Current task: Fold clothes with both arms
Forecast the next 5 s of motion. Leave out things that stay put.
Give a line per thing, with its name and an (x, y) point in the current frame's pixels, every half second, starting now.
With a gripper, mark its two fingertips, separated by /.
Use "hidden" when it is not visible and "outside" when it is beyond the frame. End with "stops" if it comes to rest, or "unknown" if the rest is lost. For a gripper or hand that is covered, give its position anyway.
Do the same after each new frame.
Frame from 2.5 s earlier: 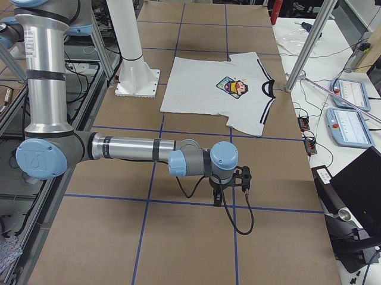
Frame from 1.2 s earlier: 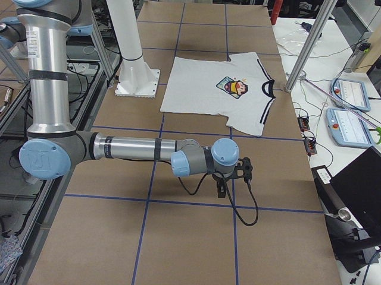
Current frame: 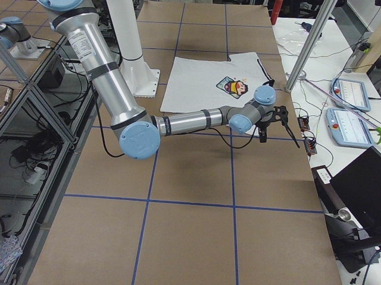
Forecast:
robot's right gripper: (259, 125)/(261, 141) (264, 121)/(263, 135) (268, 124)/(267, 138) (266, 126)/(265, 139) (262, 128)/(261, 139) (261, 130)/(260, 140) (259, 133)/(259, 134) (258, 116)/(258, 116) (257, 100)/(257, 101) (261, 103)/(261, 103) (264, 100)/(263, 105)

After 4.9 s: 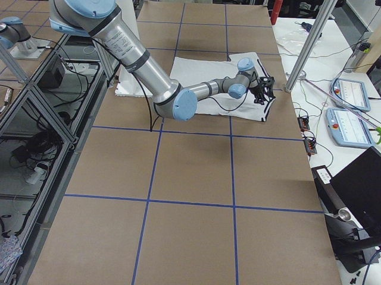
robot's left gripper: outside outside (239, 5)/(238, 8) (237, 20)/(236, 22) (238, 27)/(237, 30) (245, 36)/(245, 40) (249, 46)/(249, 51) (252, 50)/(253, 54) (254, 52)/(254, 55) stops
robot's right gripper: (264, 102)/(263, 104) (262, 92)/(260, 103) (255, 93)/(253, 106) (251, 96)/(250, 110) (250, 97)/(248, 112) (247, 98)/(246, 113) (245, 99)/(244, 114) stops

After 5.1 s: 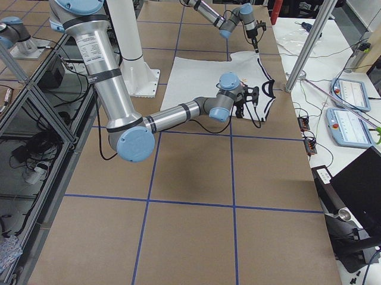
robot's left gripper: (257, 53)/(257, 53) (257, 58)/(257, 58) (258, 64)/(258, 65) (258, 67)/(258, 67) (256, 65)/(257, 68) (243, 61)/(243, 63) (227, 56)/(228, 57) (223, 57)/(224, 59) stops
robot's right gripper: (244, 100)/(243, 115) (244, 100)/(242, 115) (244, 100)/(242, 115) (244, 99)/(243, 114) (247, 92)/(245, 106) (225, 80)/(221, 93) (201, 83)/(194, 92) (183, 88)/(175, 95) (174, 98)/(165, 105) (172, 103)/(163, 110) (170, 106)/(162, 112)

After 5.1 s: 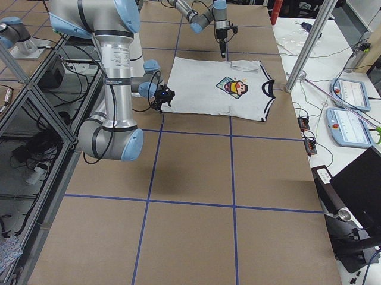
robot's left gripper: (223, 57)/(224, 59) (223, 57)/(224, 59) (223, 56)/(224, 59) (220, 53)/(221, 55) (206, 46)/(208, 49) (189, 48)/(191, 52) (180, 52)/(184, 56) (177, 55)/(181, 59) (175, 57)/(178, 61) (174, 59)/(176, 61) (175, 60)/(175, 60)

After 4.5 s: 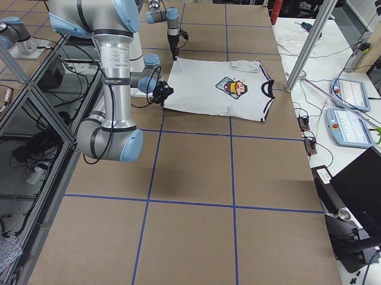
white T-shirt with cartoon print: (217, 88) (215, 88) (214, 87) (212, 86) (214, 86) (221, 87) (227, 87) (233, 87) stops
robot's left gripper: (174, 59)/(176, 61) (175, 60)/(175, 60) (172, 54)/(172, 54) (165, 50)/(165, 50) (172, 46)/(172, 46) (192, 48)/(193, 48) (217, 51)/(217, 51) (233, 50)/(233, 51) (240, 50)/(240, 50) (244, 52)/(244, 52) (245, 53)/(245, 53)
robot's right gripper: (163, 106)/(162, 106) (163, 106)/(162, 106) (163, 104)/(163, 104) (160, 102)/(160, 102) (172, 99)/(172, 99) (204, 97)/(203, 97) (231, 101)/(231, 101) (250, 106)/(250, 106) (256, 109)/(256, 109) stops

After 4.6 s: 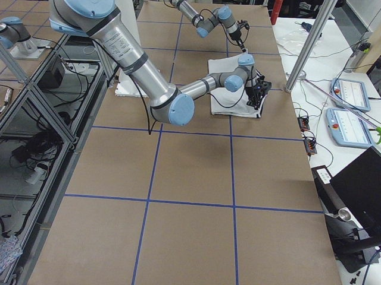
white T-shirt with cartoon print: (235, 87) (235, 88) (236, 88) (236, 88) (236, 88) (236, 88) (236, 88) (236, 88) (229, 90) (214, 96) (203, 98)
robot's left gripper: (244, 52)/(244, 52) (245, 53)/(245, 53) (247, 50)/(248, 51) (248, 48)/(249, 50) (248, 48)/(249, 50) (248, 49)/(249, 50) (248, 49)/(249, 50) (248, 49)/(249, 50) (247, 49)/(248, 50) (238, 50)/(239, 51) (223, 48)/(224, 49)
robot's right gripper: (257, 109)/(257, 110) (256, 109)/(255, 110) (255, 101)/(253, 104) (239, 92)/(233, 100) (227, 99)/(218, 109) (223, 106)/(213, 115) (219, 109)/(212, 116) (215, 112)/(214, 112) (209, 107)/(208, 107) (179, 100)/(179, 100) (151, 97)/(151, 98)

